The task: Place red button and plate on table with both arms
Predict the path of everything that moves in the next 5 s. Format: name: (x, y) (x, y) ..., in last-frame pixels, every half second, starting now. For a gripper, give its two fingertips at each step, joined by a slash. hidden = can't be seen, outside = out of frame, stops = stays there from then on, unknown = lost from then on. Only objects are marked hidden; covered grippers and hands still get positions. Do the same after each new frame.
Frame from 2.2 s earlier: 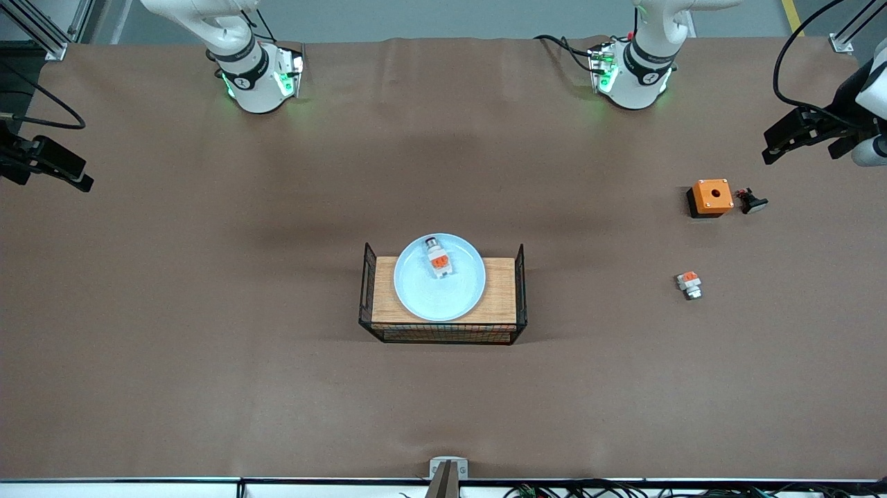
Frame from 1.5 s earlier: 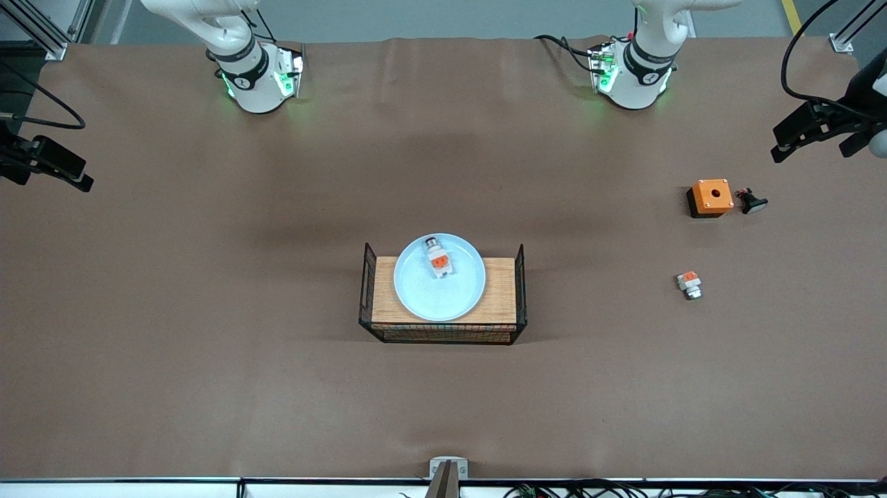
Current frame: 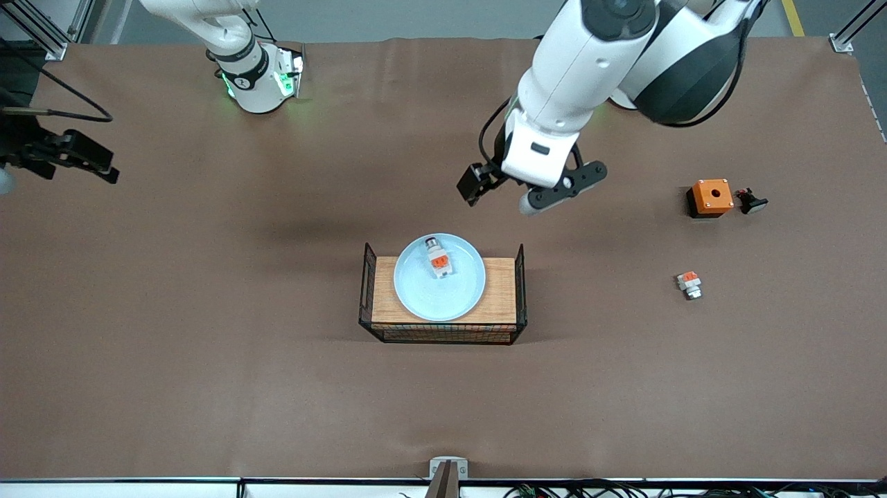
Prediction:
red and white push button: (438, 257) (438, 257) (438, 257) hidden hidden (514, 261) (564, 269) (656, 282) (743, 295) (727, 296) (722, 295)
robot's left gripper: (470, 202)/(514, 182) (444, 247)/(485, 230) (430, 257)/(465, 243) (425, 264)/(457, 252) (431, 265)/(447, 259) (452, 267)/(470, 259) (581, 278)/(602, 268) (698, 296)/(720, 289) (730, 303)/(751, 298) (719, 303)/(736, 299) (715, 301)/(732, 298)
robot's right gripper: (58, 174)/(116, 178) (130, 156)/(185, 166) (173, 151)/(226, 165) (180, 157)/(232, 173) (186, 158)/(237, 173) (198, 158)/(250, 172) (281, 148)/(326, 171) (380, 170)/(406, 203) (418, 206)/(431, 242) (422, 220)/(433, 251) (428, 232)/(434, 251)

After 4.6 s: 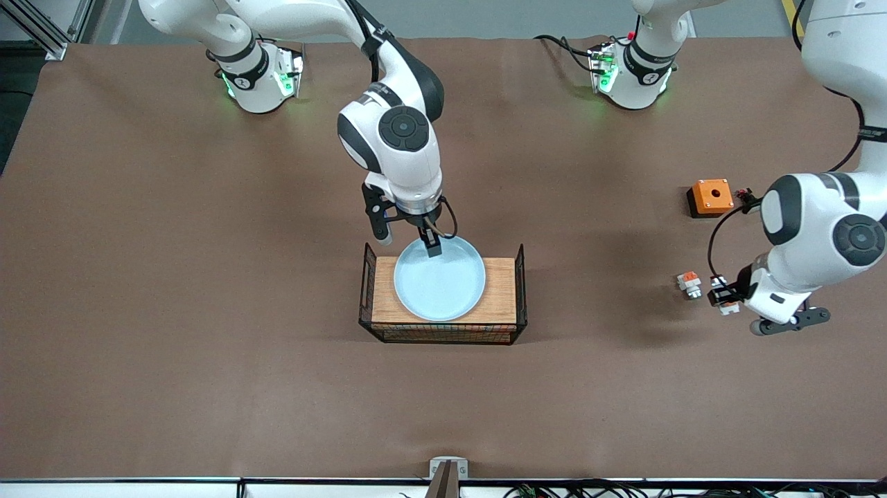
light blue plate: (439, 277) (439, 277) (440, 277) (441, 278) (428, 267) (381, 233) (301, 217) (223, 239) (204, 258) (211, 271) (219, 278)
robot's left gripper: (714, 302)/(730, 298) (715, 301)/(731, 298) (713, 299)/(729, 296) (714, 302)/(743, 296) (732, 291)/(778, 282) (779, 294)/(833, 283) (794, 269)/(851, 256) (812, 221)/(873, 205) (806, 186)/(868, 172) (801, 155)/(860, 143) (781, 154)/(840, 145)
robot's right gripper: (423, 222)/(433, 252) (429, 234)/(434, 250) (430, 239)/(433, 247) (432, 244)/(433, 245) (424, 231)/(424, 232) (376, 187)/(377, 189) (263, 181)/(264, 183) (166, 222)/(167, 222) (162, 251)/(163, 251) (167, 266)/(168, 267) (180, 274)/(181, 274)

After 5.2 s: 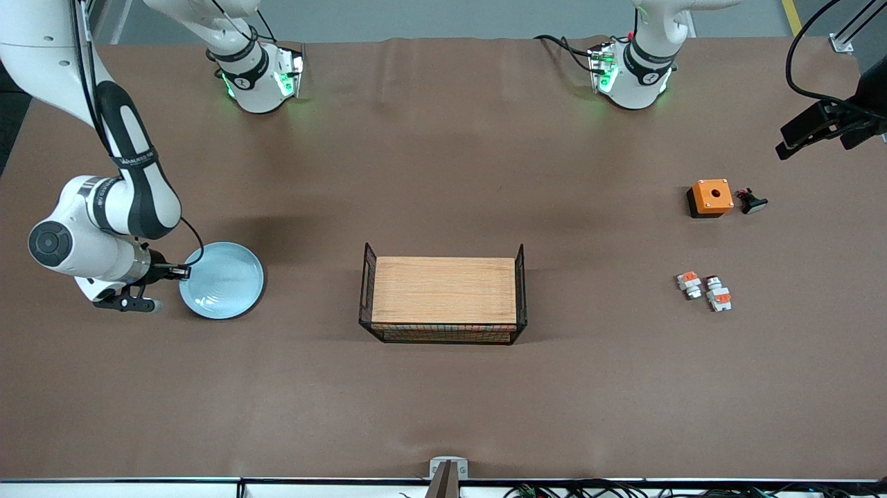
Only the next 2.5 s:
robot's right gripper: (181, 276)/(183, 276) (175, 279)/(186, 280) (134, 272)/(172, 275) (121, 240)/(166, 245) (87, 197)/(139, 202) (39, 177)/(98, 183)

